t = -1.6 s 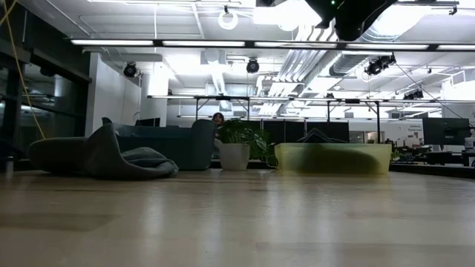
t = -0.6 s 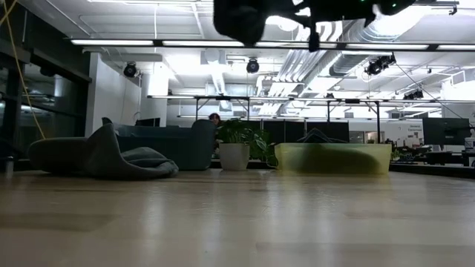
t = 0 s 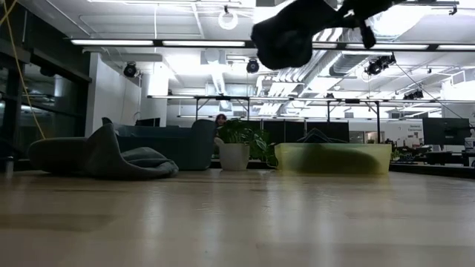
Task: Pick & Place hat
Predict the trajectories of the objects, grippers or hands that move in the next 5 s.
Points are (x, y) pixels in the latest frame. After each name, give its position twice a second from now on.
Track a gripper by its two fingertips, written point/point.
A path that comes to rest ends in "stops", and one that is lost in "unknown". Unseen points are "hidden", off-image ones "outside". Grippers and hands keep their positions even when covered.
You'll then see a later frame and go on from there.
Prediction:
dark navy cap: (289, 33) (298, 50) (304, 67) (304, 90) (314, 124) (318, 134) stops
robot's right gripper: (321, 25)/(321, 26) (339, 35)/(339, 36) (335, 55)/(335, 55) (339, 85)/(339, 85) (348, 122)/(348, 122) (352, 141)/(352, 141) (355, 143)/(356, 145) (349, 139)/(355, 145) (349, 135)/(355, 141) (357, 139)/(364, 145) (361, 125)/(370, 130)

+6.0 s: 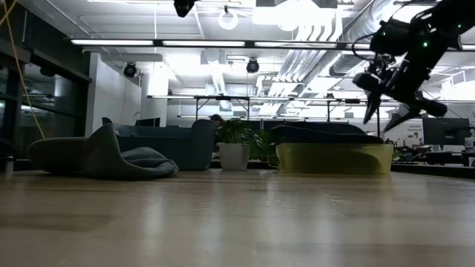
robot's left gripper: outside outside outside outside outside (209, 6)/outside (211, 16)/outside (211, 16)/outside (211, 15)/outside (209, 19)/outside (193, 30)/(193, 5)
robot's right gripper: (365, 125)/(384, 133) (351, 110)/(353, 111) (299, 107)/(299, 107) (292, 103)/(295, 109) (310, 112)/(310, 113) (330, 127)/(330, 127) (337, 160)/(337, 160) (340, 174)/(340, 174) (338, 150)/(338, 150) (334, 126)/(334, 126) (331, 68)/(331, 68)

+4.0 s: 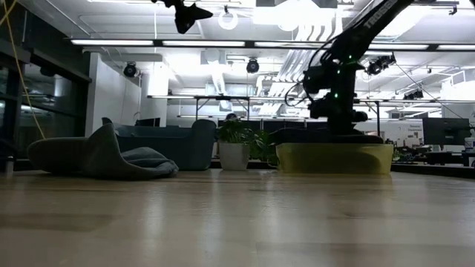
grey cap: (102, 156) (102, 156) (102, 156) (102, 156) (102, 156) (102, 156) (102, 156) (102, 156) (102, 156) (118, 151) (134, 145)
robot's left gripper: (211, 15)/outside (209, 19)/outside (193, 30)/(193, 5) (172, 70)/(182, 45) (144, 78)/(170, 55) (90, 96)/(133, 86) (70, 119)/(120, 115) (79, 140)/(123, 138) (81, 155)/(125, 153) (97, 154)/(109, 154) (95, 154)/(96, 154)
robot's right gripper: (338, 150)/(338, 150) (334, 126)/(334, 126) (331, 68)/(331, 68) (334, 48)/(334, 48) (318, 55)/(318, 55) (316, 59)/(316, 59) (316, 58)/(316, 58) (317, 57)/(317, 57) (317, 57)/(317, 57) stops

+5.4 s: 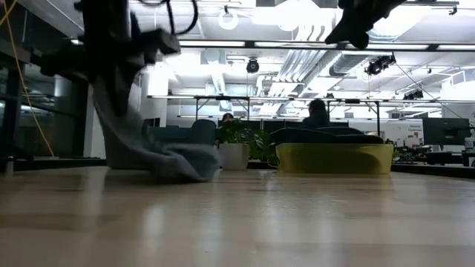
grey cap: (147, 141) (186, 69) (217, 25) (219, 29) (218, 30) (217, 31) (217, 31) (217, 31) (216, 39) (223, 48) (229, 57)
robot's left gripper: (117, 115)/(118, 115) (166, 30)/(166, 29) (193, 1)/(193, 1) (195, 4)/(195, 4) (194, 4)/(194, 4) (194, 3)/(194, 3) (194, 3)/(194, 3) (194, 3)/(194, 3) (193, 4)/(194, 2) (194, 9)/(199, 4) (178, 9)/(189, 12)
robot's right gripper: (325, 43)/(325, 43) (327, 32)/(327, 32) outside/(306, 2) outside/(270, 8) outside/(254, 18) (256, 9)/(251, 26) (255, 9)/(248, 28) (253, 17)/(250, 24) (253, 19)/(253, 19) (254, 27)/(253, 28) (256, 44)/(256, 44)

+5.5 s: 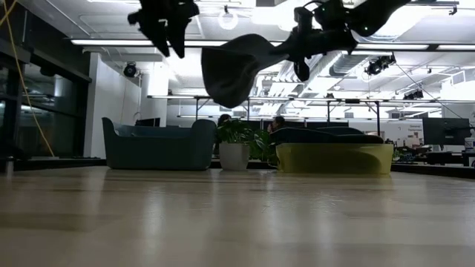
grey cap: (236, 66) (230, 47) (228, 38) (226, 37) (225, 37) (222, 35) (217, 31) (202, 54) (185, 84) (181, 81) (188, 61)
robot's left gripper: (168, 54)/(182, 56) (183, 73)/(194, 62) (198, 71)/(204, 54) (207, 60)/(209, 41) (207, 52)/(208, 32) (206, 55)/(208, 42) (206, 51)/(207, 49) (206, 54)/(206, 54) (198, 66)/(198, 66) (182, 63)/(182, 63) (188, 40)/(188, 40)
robot's right gripper: (269, 53)/(269, 53) (267, 44)/(267, 45) (264, 31)/(264, 31) (263, 31)/(263, 32) (258, 31)/(258, 32) (253, 23)/(253, 23) (252, 23)/(252, 24) (252, 23)/(253, 29) (268, 16)/(268, 31) (291, 32)/(293, 46) (285, 30)/(285, 41)

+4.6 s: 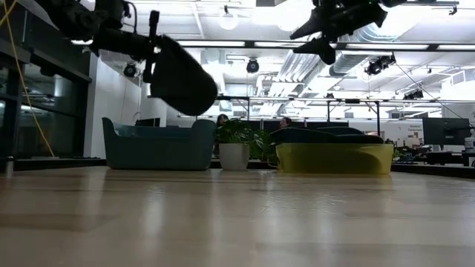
grey cap: (181, 79) (189, 56) (197, 55) (203, 45) (208, 38) (213, 33) (215, 31) (223, 27) (234, 21) (243, 16) (246, 15)
robot's left gripper: (184, 57)/(184, 57) (188, 37)/(188, 37) (195, 34)/(195, 34) (198, 24)/(198, 24) (202, 17)/(202, 17) (206, 9)/(206, 9) (208, 7)/(208, 7) (209, 6)/(209, 1) (202, 28)/(203, 13) (201, 40)/(202, 25) (206, 36)/(207, 20)
robot's right gripper: (291, 37)/(293, 50) (284, 30)/(284, 41) (279, 42)/(281, 43) (271, 29)/(275, 32) (244, 31)/(251, 30) (236, 39)/(243, 35) (235, 41)/(238, 41) (237, 44)/(237, 44) (260, 35)/(260, 35) (266, 26)/(266, 27) (264, 24)/(264, 25)

